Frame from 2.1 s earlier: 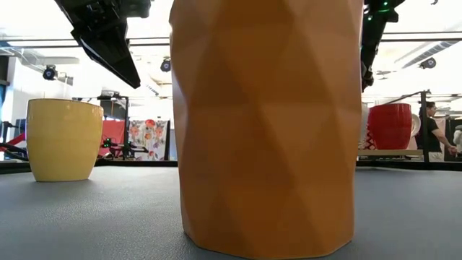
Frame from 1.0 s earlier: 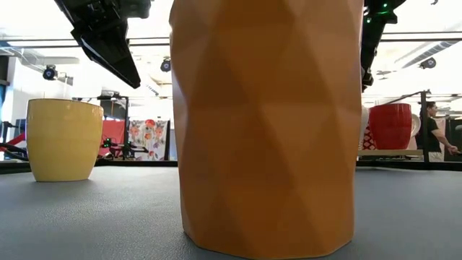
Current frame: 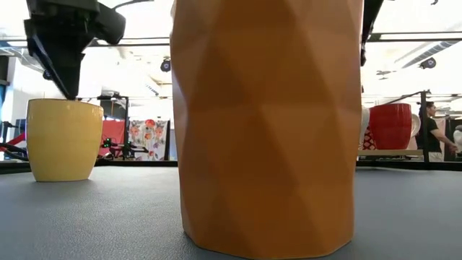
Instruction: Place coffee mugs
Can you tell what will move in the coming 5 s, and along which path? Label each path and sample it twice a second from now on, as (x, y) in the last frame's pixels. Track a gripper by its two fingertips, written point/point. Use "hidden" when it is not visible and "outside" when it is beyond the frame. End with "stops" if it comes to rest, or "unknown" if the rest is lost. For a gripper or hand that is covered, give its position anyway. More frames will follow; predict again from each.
yellow mug: (65, 139) (74, 140) (87, 140) hidden hidden hidden hidden hidden hidden hidden hidden
robot's left gripper: (70, 100)/(72, 96) (73, 122)/(77, 121) (133, 132)/(134, 132) (222, 125)/(223, 125) (237, 140)/(237, 140) (241, 120)/(243, 120) (180, 78)/(181, 76) outside outside outside (84, 86)/(84, 85)
robot's right gripper: (333, 97)/(335, 97) (340, 108)/(342, 108) (340, 108)/(342, 109) (341, 109)/(343, 109) (341, 109)/(343, 109) (340, 108)/(342, 109) (342, 111)/(344, 111) (354, 131)/(356, 130) (356, 136)/(358, 136) stops

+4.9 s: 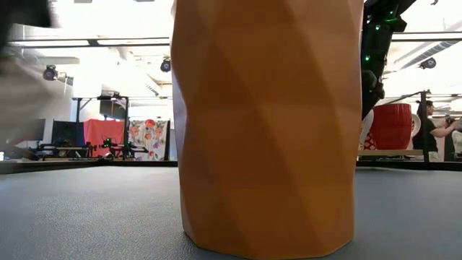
gray diamond-patterned mug: (4, 105) (168, 118) (179, 127) (190, 137) (196, 142) stops
robot's left gripper: (17, 78)/(17, 77) (182, 95)/(182, 95) (211, 119)/(211, 119) (206, 108)/(207, 108) (215, 53)/(217, 50) (227, 26)/(229, 22) (234, 20)/(236, 16) (236, 18)/(238, 14) (235, 19)/(237, 16) (224, 32)/(225, 30) (224, 46)/(225, 45)
robot's right gripper: (353, 135)/(355, 136) (353, 135)/(355, 136) (357, 133)/(359, 135) (377, 128)/(377, 131) (442, 109)/(439, 116) outside outside outside outside (376, 94)/(376, 94) (326, 106)/(326, 106)

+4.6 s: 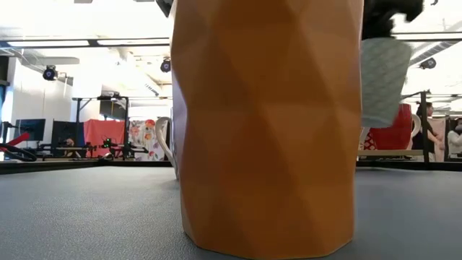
robot's left gripper: (221, 36)/(222, 34) (224, 48)/(225, 46) (217, 56)/(218, 55) (212, 61)/(213, 60) (213, 64)/(214, 63) (214, 65)/(214, 64) (214, 65)/(215, 65) (214, 65)/(214, 65) (214, 65)/(215, 65) (214, 65)/(214, 65) (200, 78)/(201, 77)
robot's right gripper: (361, 97)/(361, 97) (322, 111)/(322, 111) (304, 123)/(303, 123) (302, 129)/(302, 129) (305, 131)/(305, 131) (298, 130)/(298, 130) (298, 130)/(298, 129) (298, 129)/(298, 129) (296, 124)/(296, 124) (291, 101)/(292, 102) (303, 83)/(302, 86)

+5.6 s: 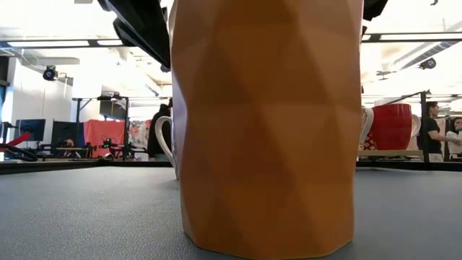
orange faceted mug: (267, 116) (267, 116) (270, 114) (324, 97) (325, 84) (296, 97) (302, 126) (309, 127) (315, 128) stops
robot's left gripper: (169, 65)/(168, 61) (154, 46)/(153, 40) (130, 45)/(128, 39) (127, 44)/(124, 39) (142, 41)/(141, 38) (151, 39)/(150, 36) (164, 47)/(164, 45) (168, 48)/(168, 47) stops
robot's right gripper: (312, 51)/(309, 62) (292, 48)/(290, 73) (265, 84)/(267, 112) (279, 134)/(279, 136) (307, 102)/(307, 102) (297, 104)/(297, 104) (307, 127)/(307, 127) (313, 129)/(314, 129) (322, 129)/(323, 129) (316, 107)/(318, 108) (316, 101)/(314, 103)

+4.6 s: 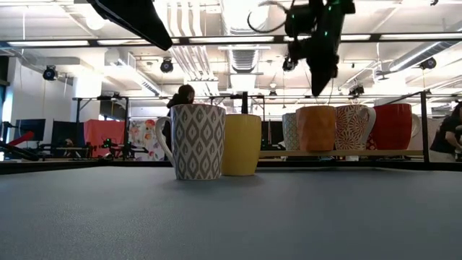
gray diamond-patterned mug: (196, 142) (196, 142) (196, 142) (196, 142) (196, 142) (196, 142) (196, 142) (196, 142) (196, 142) (200, 142) (225, 135)
robot's left gripper: (167, 48)/(168, 47) (167, 48)/(168, 47) (167, 48)/(168, 47) (167, 49)/(168, 47) (167, 49)/(168, 47) (167, 49)/(168, 47) (177, 57)/(178, 56) (198, 83)/(199, 83) (198, 108)/(198, 107) (203, 126)/(203, 126) (234, 107)/(234, 107)
robot's right gripper: (316, 102)/(317, 104) (316, 103)/(315, 104) (319, 115)/(318, 115) (320, 125)/(319, 125) (319, 125)/(319, 125) (313, 125)/(313, 125) (310, 114)/(310, 115) (318, 105)/(319, 106) (326, 99)/(325, 102) (324, 105)/(322, 107) (325, 106)/(323, 108)

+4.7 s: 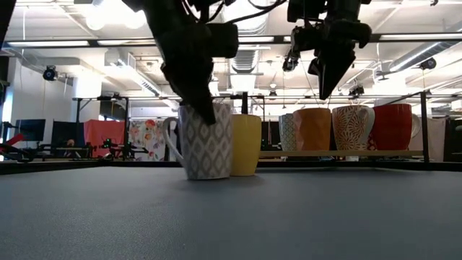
yellow mug: (238, 144) (238, 144) (238, 144) (235, 141) (222, 144) (199, 150) (195, 152) stops
gray diamond-patterned mug: (203, 141) (244, 130) (284, 120) (292, 135) (295, 116) (285, 119) (285, 94) (274, 93) (268, 98) (269, 103) (266, 113)
robot's left gripper: (211, 123)/(211, 123) (260, 88)/(260, 87) (288, 97)/(289, 97) (299, 116)/(299, 116) (301, 95)/(301, 95) (296, 100)/(296, 99) (291, 76)/(291, 76) (272, 81)/(272, 81) (262, 90)/(261, 91) (262, 93)/(261, 93) (258, 106)/(258, 106)
robot's right gripper: (325, 106)/(323, 108) (325, 106)/(323, 108) (325, 106)/(323, 107) (331, 106)/(329, 108) (337, 85)/(335, 87) (343, 64)/(342, 66) stops

